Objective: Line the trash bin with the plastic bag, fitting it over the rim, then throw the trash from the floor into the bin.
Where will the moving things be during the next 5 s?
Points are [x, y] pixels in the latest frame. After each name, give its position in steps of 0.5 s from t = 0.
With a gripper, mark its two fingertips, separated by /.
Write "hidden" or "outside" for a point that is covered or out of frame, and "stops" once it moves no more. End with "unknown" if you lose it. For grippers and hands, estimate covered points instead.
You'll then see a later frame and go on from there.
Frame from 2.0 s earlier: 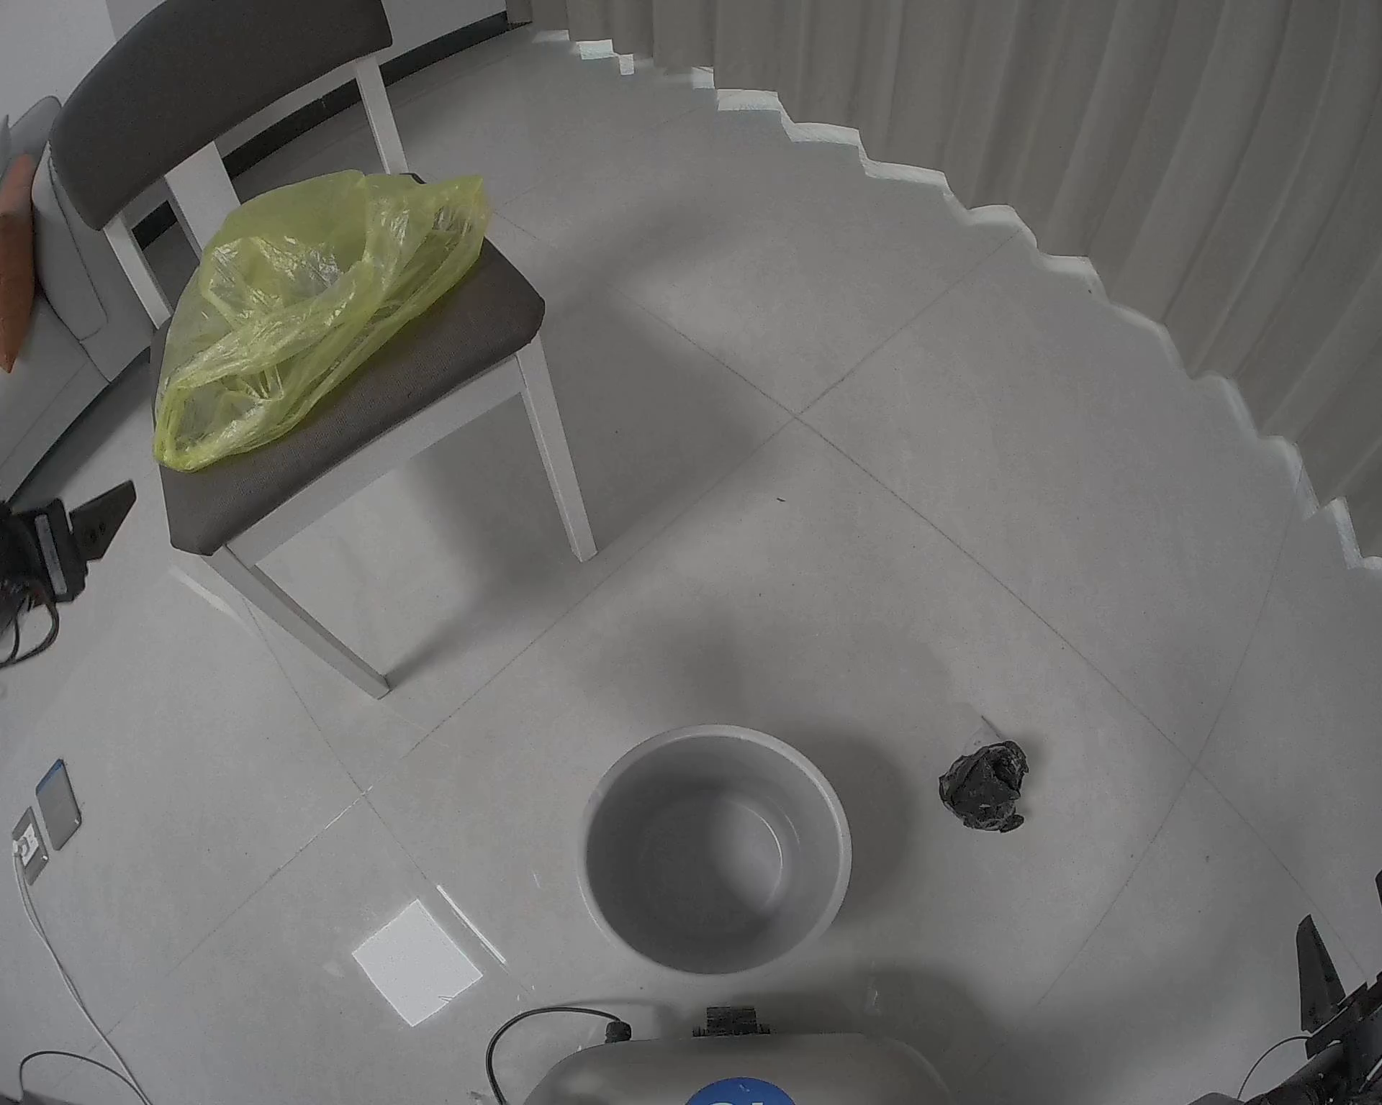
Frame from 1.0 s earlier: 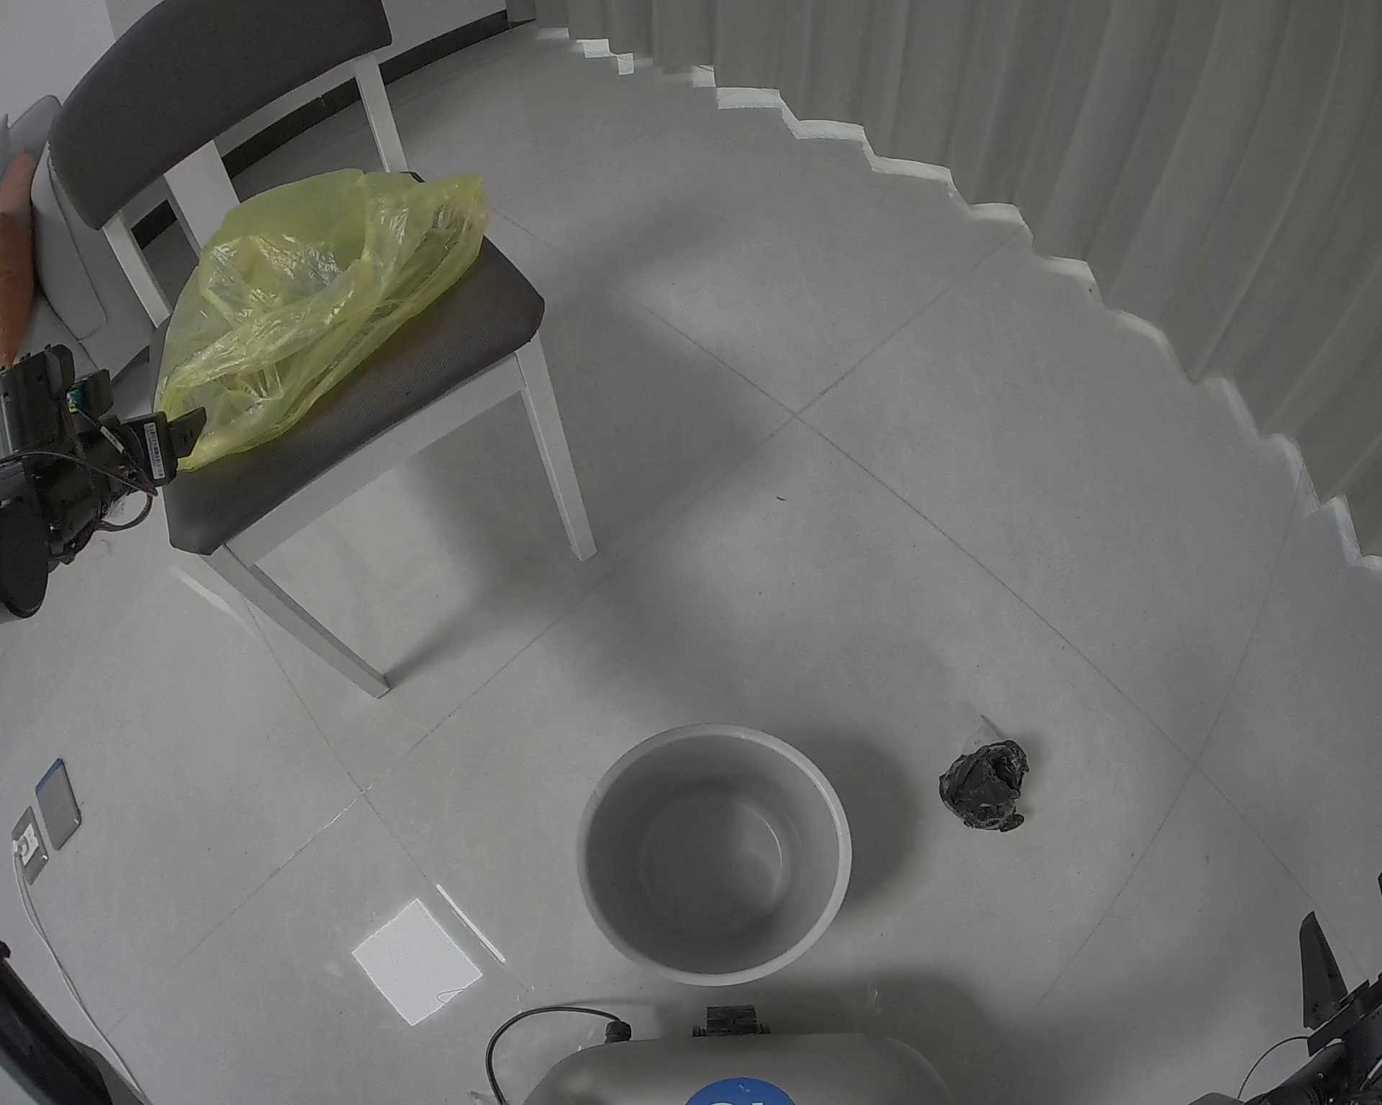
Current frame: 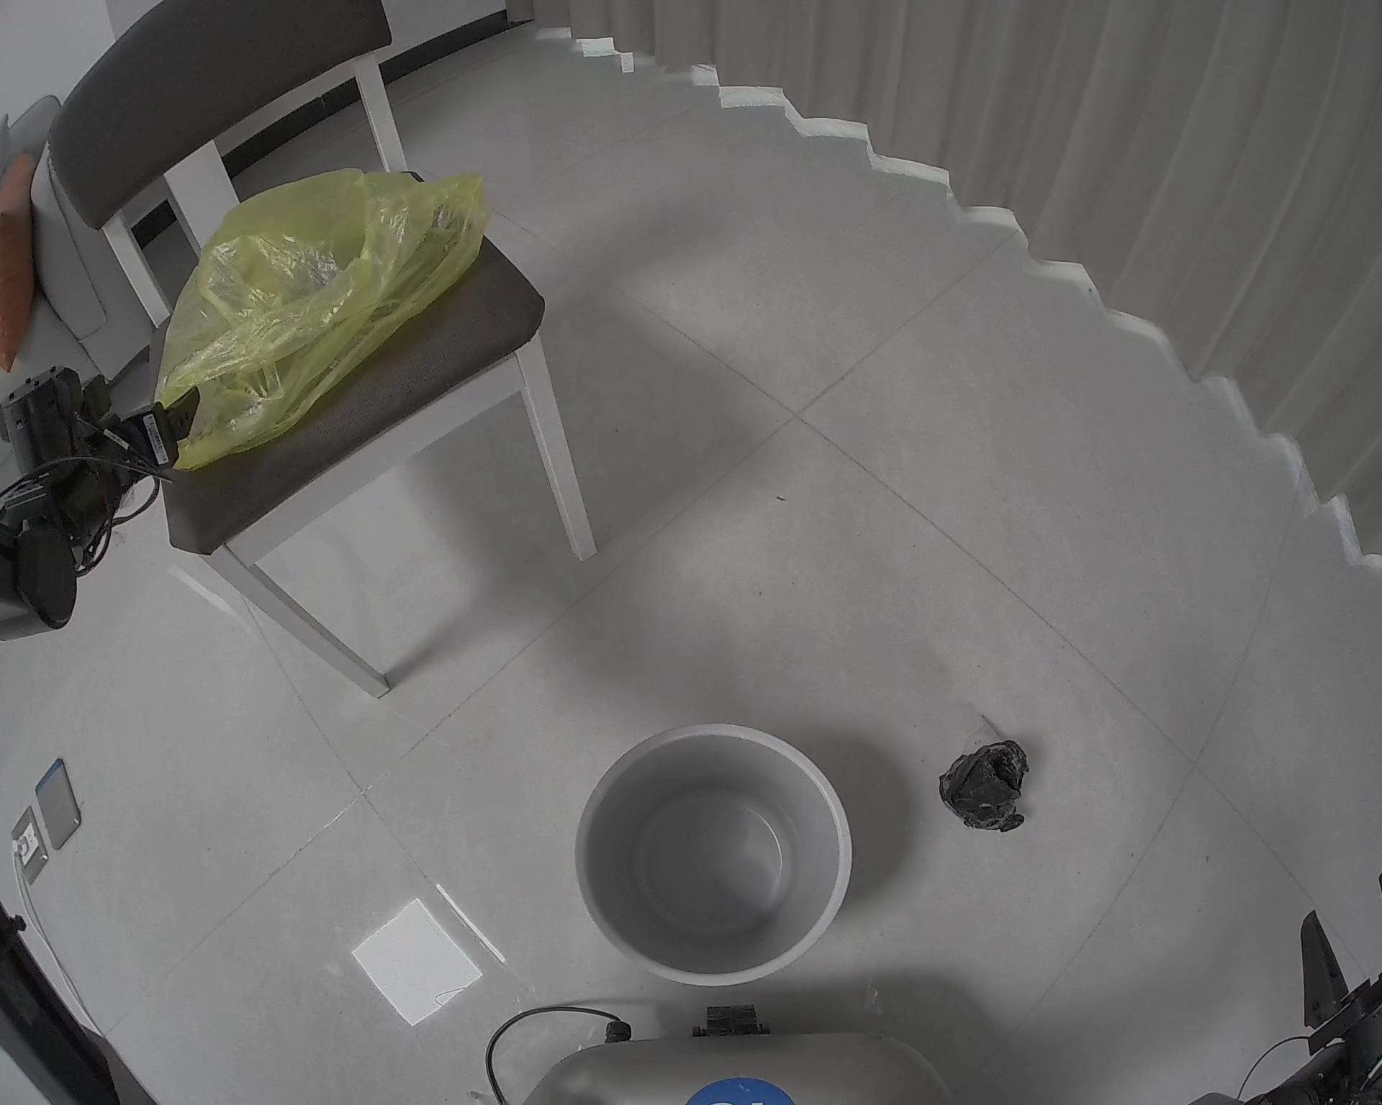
yellow plastic bag: [315, 306] [313, 304] [335, 270] [330, 318] [336, 362] [386, 391] [435, 419] [477, 434] [475, 401] [480, 380] [499, 368]
robot's left gripper: [121, 428]/[193, 402] [169, 418]/[173, 416] [183, 319]/[187, 318] [183, 254]/[188, 258] [132, 319]/[133, 330] [72, 363]/[71, 379] [99, 290]/[98, 308] [121, 168]/[119, 183] [137, 47]/[134, 59] [160, 21]/[157, 32] [153, 15]/[150, 26]
robot's right gripper: [1316, 907]/outside [1317, 906]/outside outside outside [1327, 330]/[1355, 323] [1154, 339]/[1216, 334] [1054, 358]/[1121, 357] [926, 525]/[1007, 477] [906, 636]/[988, 562] [852, 760]/[938, 647] [827, 706]/[918, 607]

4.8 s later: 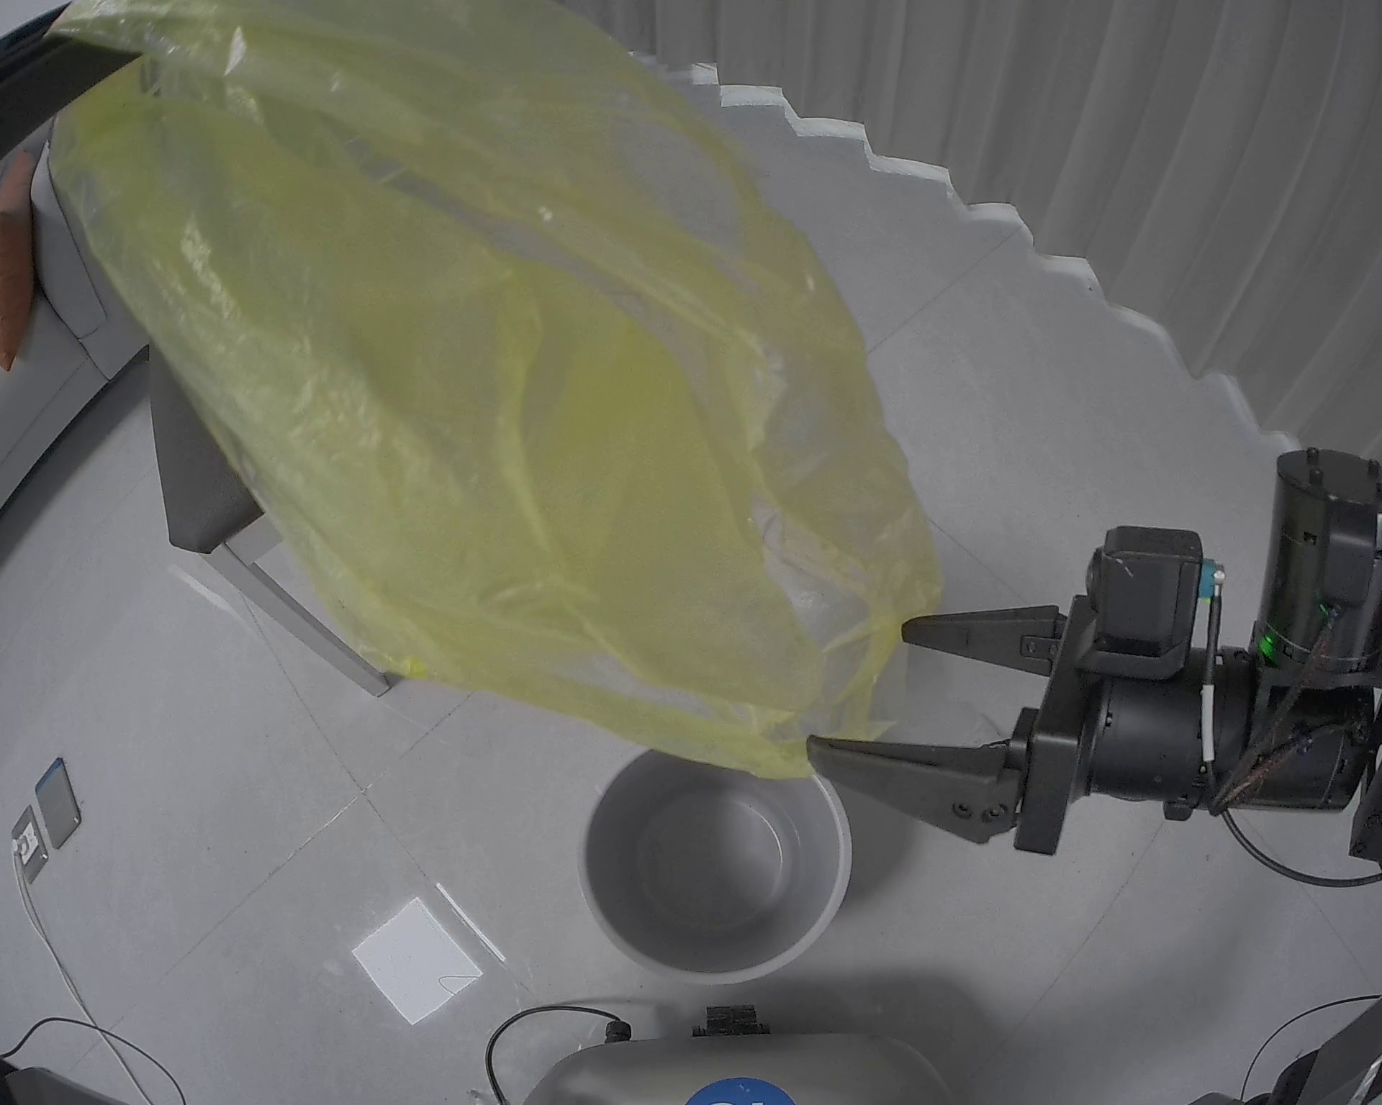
yellow plastic bag: [503, 367] [492, 371] [482, 375] [473, 376] [475, 367] [540, 470] [621, 601] [673, 724] [682, 835] [693, 840] [714, 852]
robot's left gripper: [157, 15]/[154, 26] [148, 9]/[145, 20] [116, 5]/[112, 15] [124, 23]/[121, 34] [133, 29]/[130, 40] [213, 155]/[216, 155] [334, 438]/[340, 442] [347, 603]/[353, 609] [372, 737]/[378, 743] [441, 771]/[447, 776] [522, 772]/[527, 776]
robot's right gripper: [823, 720]/[914, 616] [866, 675]/[953, 584] [818, 626]/[912, 554] [767, 582]/[862, 524] [810, 569]/[815, 566] [856, 580]/[860, 578] [904, 658]/[909, 656] [955, 780]/[959, 777] [948, 830]/[952, 828] [933, 825]/[937, 823] [913, 833]/[917, 831]

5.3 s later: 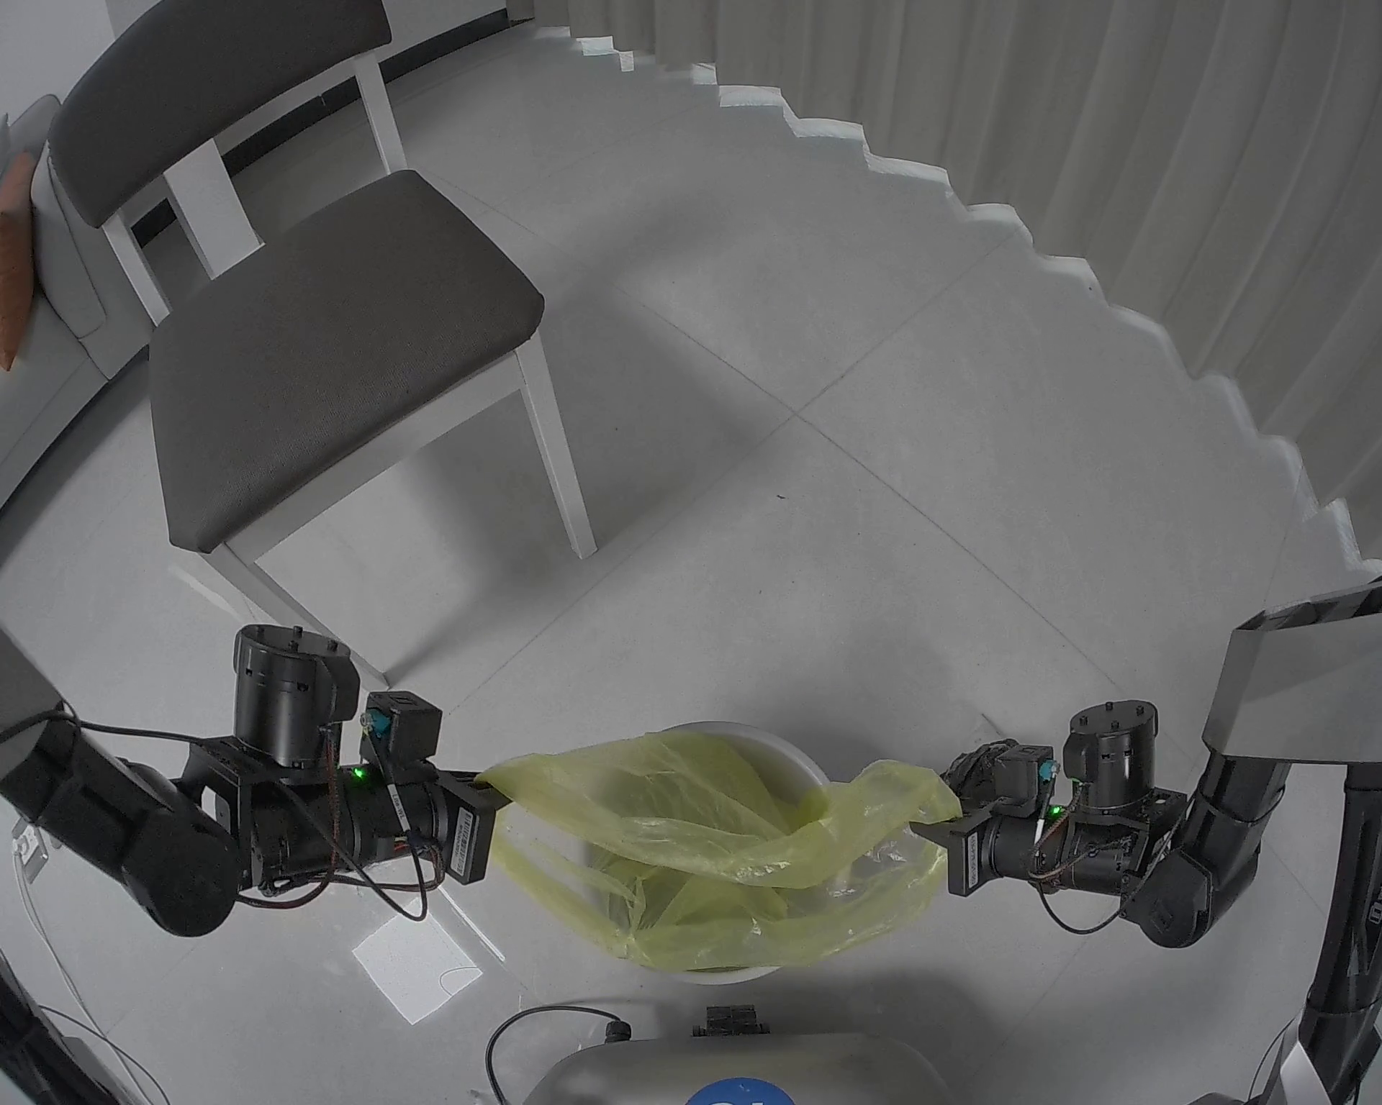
yellow plastic bag: [717, 850] [721, 849] [730, 834] [735, 782] [730, 768] [721, 779] [717, 777] [717, 771] [717, 773] [717, 776] [717, 751]
robot's left gripper: [509, 795]/[514, 798] [498, 847]/[502, 850] [536, 823]/[541, 825] [529, 786]/[534, 788] [532, 802]/[537, 804] [511, 808]/[515, 809] [518, 771]/[522, 772] [521, 772]/[526, 773] [486, 773]/[550, 787] [457, 759]/[546, 781] [452, 747]/[538, 772]
robot's right gripper: [920, 813]/[923, 811] [928, 815]/[932, 814] [921, 787]/[924, 786] [911, 712]/[915, 711] [903, 707]/[907, 707] [894, 750]/[898, 750] [889, 722]/[892, 721] [864, 741]/[932, 726] [941, 676]/[1006, 661] [970, 671]/[1035, 646] [965, 667]/[1030, 641]

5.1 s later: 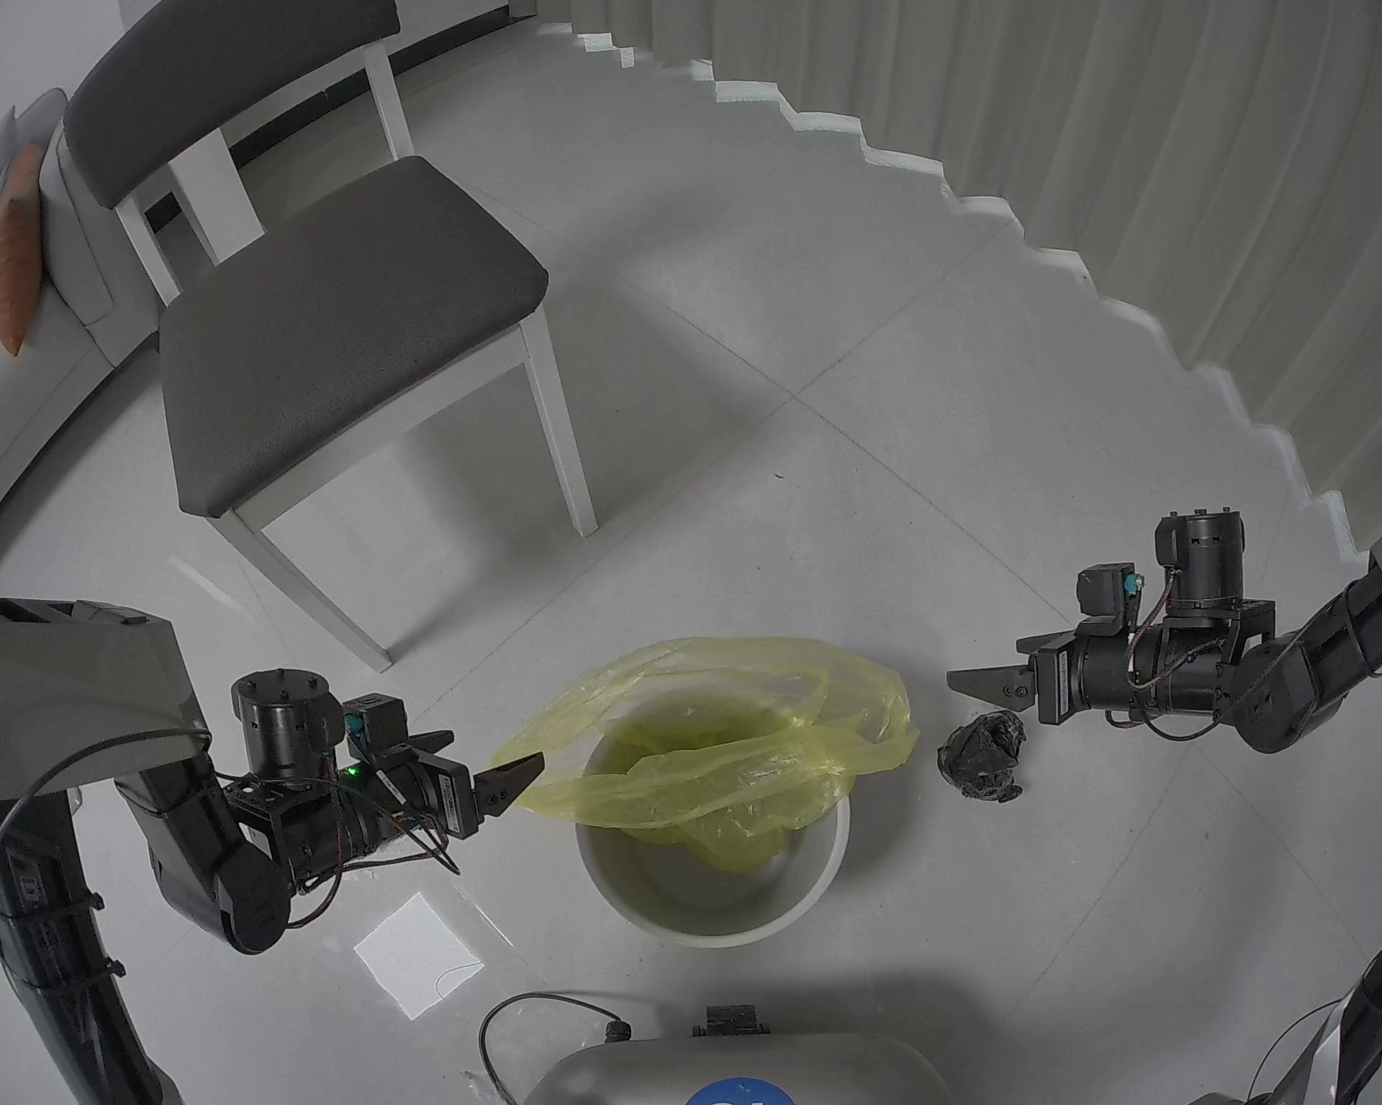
yellow plastic bag: [717, 745] [717, 745] [717, 745] [714, 745] [709, 748] [707, 758] [710, 781] [712, 805] [697, 823] [689, 834] [692, 835]
robot's left gripper: [453, 743]/[540, 769] [449, 745]/[546, 774] [438, 764]/[542, 798] [427, 771]/[529, 804] [430, 764]/[533, 797] [454, 772]/[557, 807] [488, 811]/[586, 848] [488, 815]/[585, 848] [478, 823]/[574, 854] [492, 834]/[589, 865] [502, 849]/[600, 880]
robot's right gripper: [959, 666]/[1025, 639] [926, 721]/[981, 648] [883, 751]/[922, 652] [836, 771]/[870, 669] [821, 773]/[844, 701] [837, 802]/[838, 797] [808, 889]/[809, 884] [801, 948]/[801, 943] [763, 985]/[763, 979] [734, 1043]/[732, 968] [730, 1102]/[717, 987]

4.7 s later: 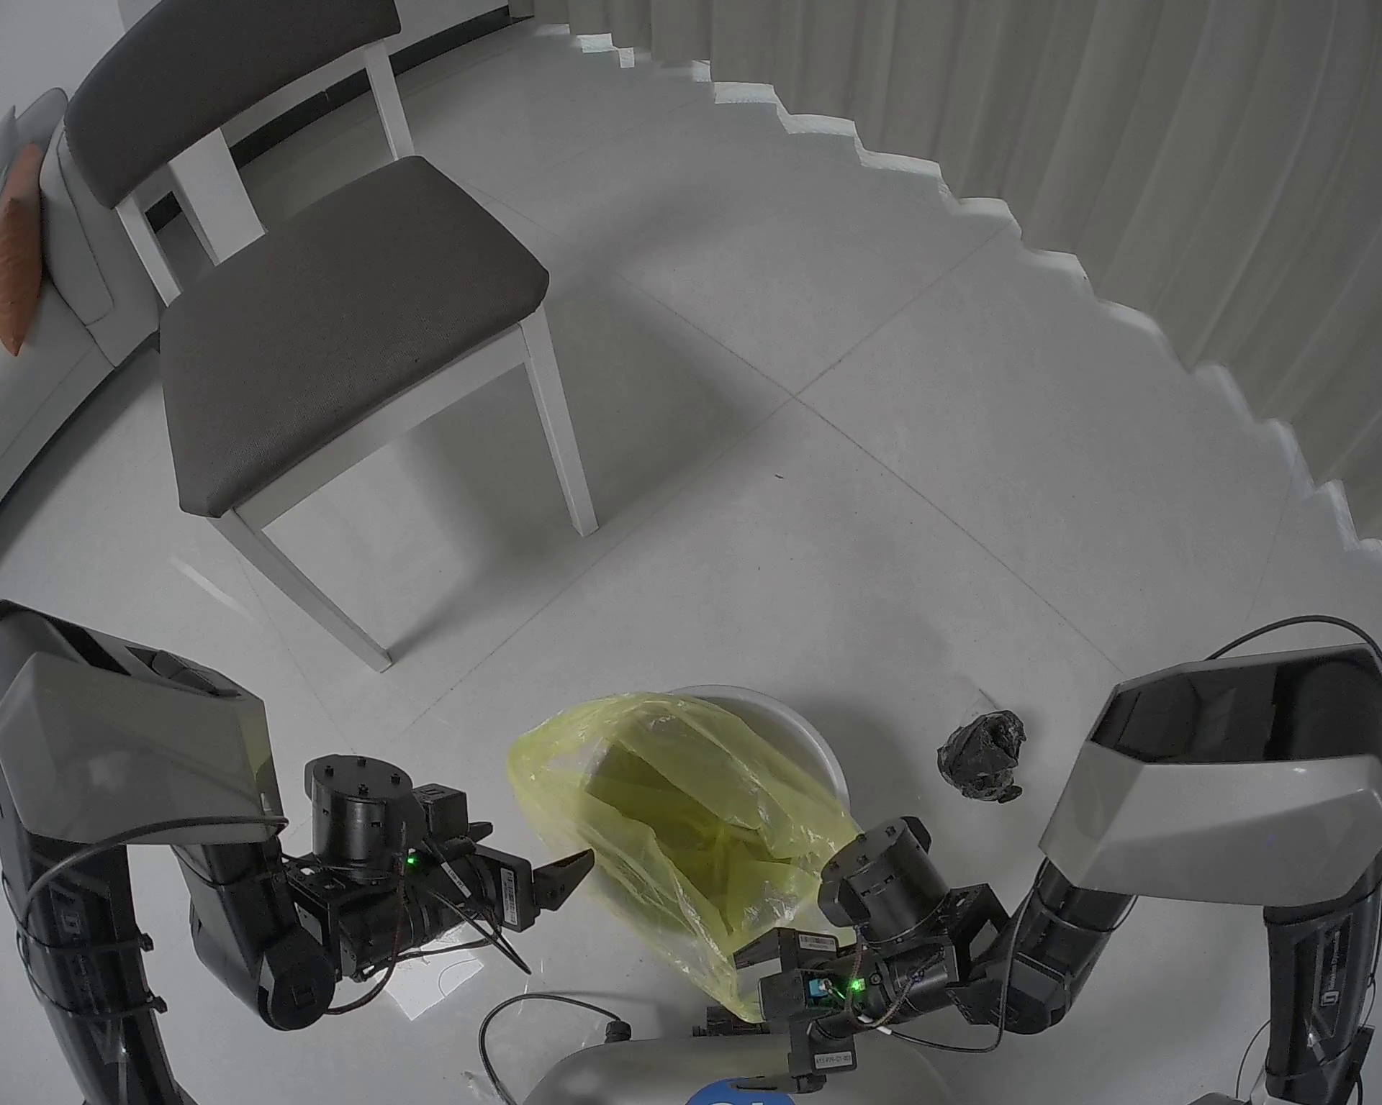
yellow plastic bag: [689, 835] [693, 835] [703, 847] [705, 850] [706, 850] [706, 850] [706, 850] [706, 850] [719, 816] [716, 796] [717, 802]
robot's left gripper: [491, 837]/[588, 868] [513, 855]/[611, 888] [539, 862]/[636, 892] [560, 865]/[632, 886] [600, 879]/[605, 880] [600, 876]/[605, 877] [600, 871]/[605, 873] [598, 886]/[603, 887] [587, 881]/[592, 882] [579, 863]/[584, 864] [562, 875]/[567, 876]
robot's right gripper: [732, 1069]/[726, 960] outside/[709, 1002] [750, 1085]/[742, 958] [801, 823]/[855, 703] [828, 731]/[886, 634] [798, 787]/[846, 684] [757, 807]/[801, 705] [769, 771]/[785, 733] [828, 694]/[831, 690] [834, 679]/[836, 675] [839, 717]/[841, 713]

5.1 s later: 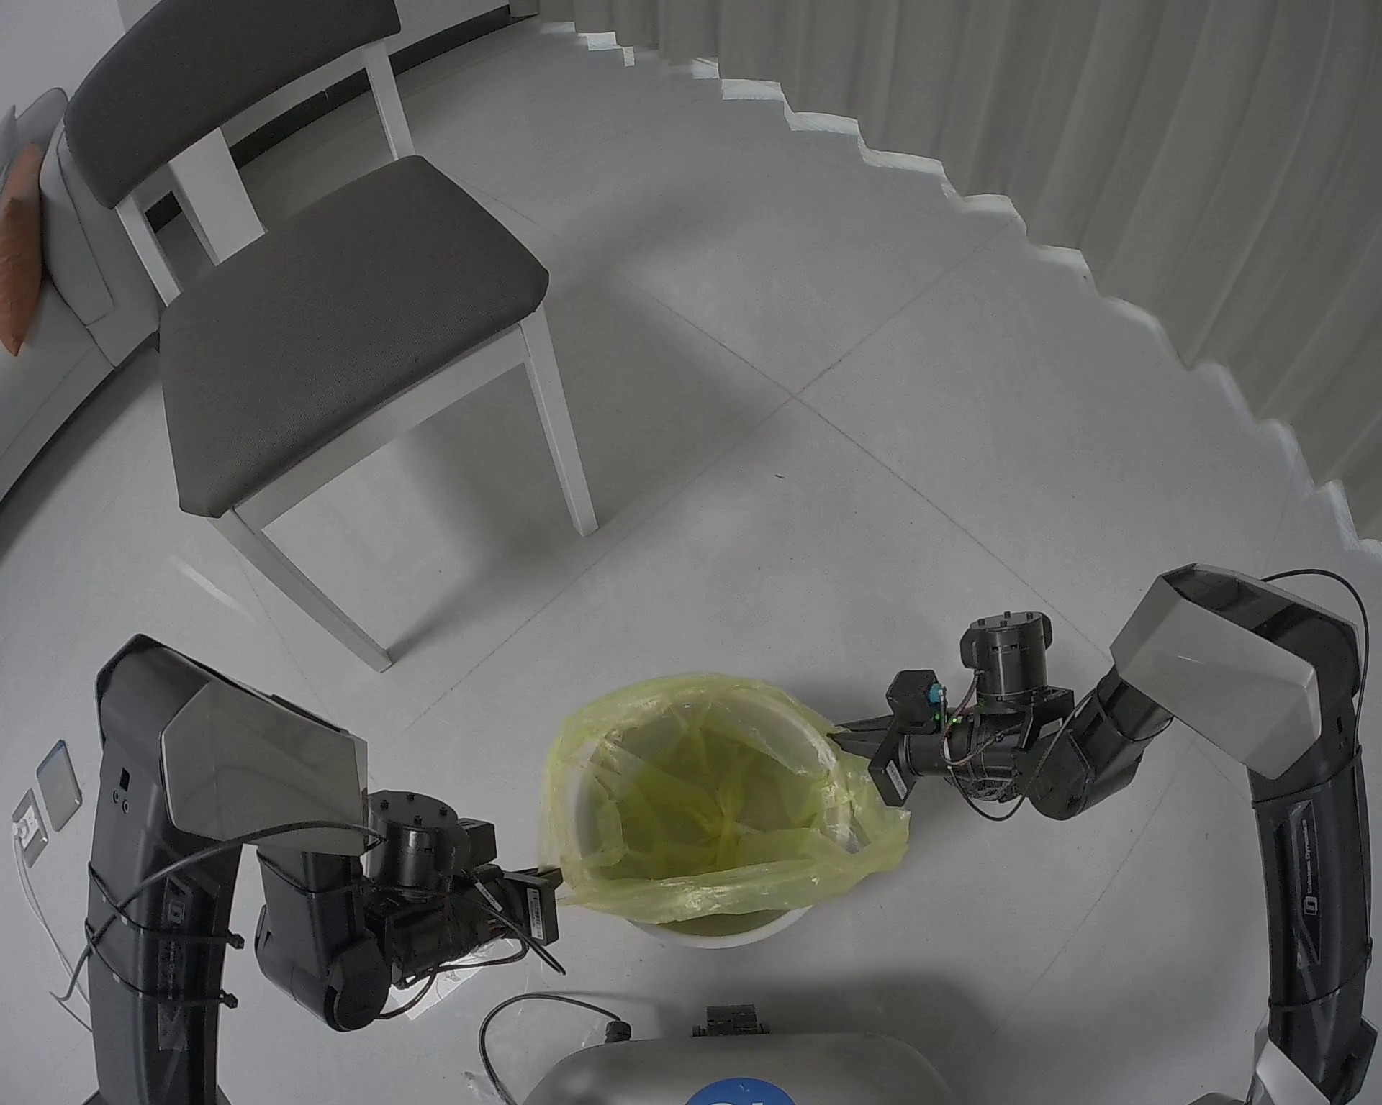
yellow plastic bag: [717, 805] [715, 812] [723, 835] [723, 833] [713, 816] [708, 817] [702, 814] [702, 810] [704, 809] [708, 818] [708, 820]
robot's left gripper: [556, 882]/[561, 883] [545, 878]/[550, 879] [538, 895]/[543, 896] [526, 896]/[531, 897] [516, 854]/[521, 855] [520, 810]/[524, 811] [512, 782]/[516, 782] [519, 761]/[524, 761] [524, 745]/[528, 745] [504, 733]/[555, 731] [483, 733]/[565, 730]
robot's right gripper: [840, 727]/[842, 724] [836, 749]/[838, 746] [843, 769]/[845, 765] [846, 777]/[848, 774] [843, 782]/[854, 765] [843, 792]/[893, 718] [859, 784]/[911, 710] [870, 769]/[923, 696] [873, 724]/[929, 652] [849, 695]/[906, 622] [807, 658]/[863, 587]

